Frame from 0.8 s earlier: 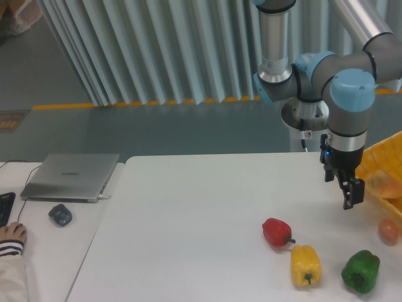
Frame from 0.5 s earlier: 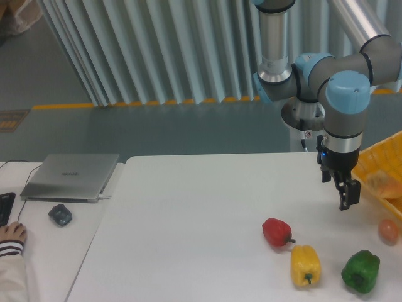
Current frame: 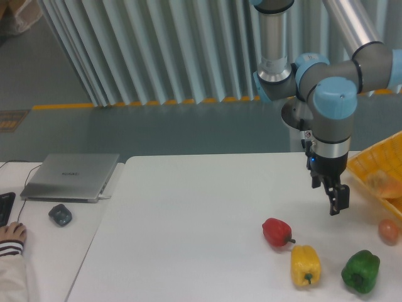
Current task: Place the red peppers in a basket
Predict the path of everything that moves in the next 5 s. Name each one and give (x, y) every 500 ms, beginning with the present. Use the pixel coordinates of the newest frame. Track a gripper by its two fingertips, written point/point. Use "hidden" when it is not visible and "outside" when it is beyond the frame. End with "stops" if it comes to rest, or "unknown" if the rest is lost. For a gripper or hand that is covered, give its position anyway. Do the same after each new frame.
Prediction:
red bell pepper: (278, 232) (278, 232) (278, 232) (278, 232) (278, 232) (278, 232) (277, 231) (281, 223) (295, 206) (328, 190) hidden
gripper: (332, 213)/(315, 188) (324, 221)/(303, 199) (296, 229)/(275, 208) (275, 236)/(272, 210) (270, 239)/(271, 213) (274, 242)/(275, 216) (283, 241)/(283, 224) (287, 230)/(286, 218) (302, 215)/(299, 204) (333, 197)/(330, 185) (376, 184)/(373, 172)

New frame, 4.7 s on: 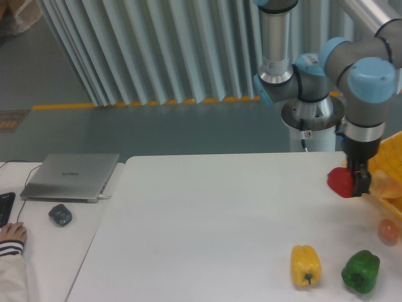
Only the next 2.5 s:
gripper: (354, 190)/(351, 178) (399, 179)/(396, 168) outside outside outside/(401, 159) (371, 203)/(361, 177)

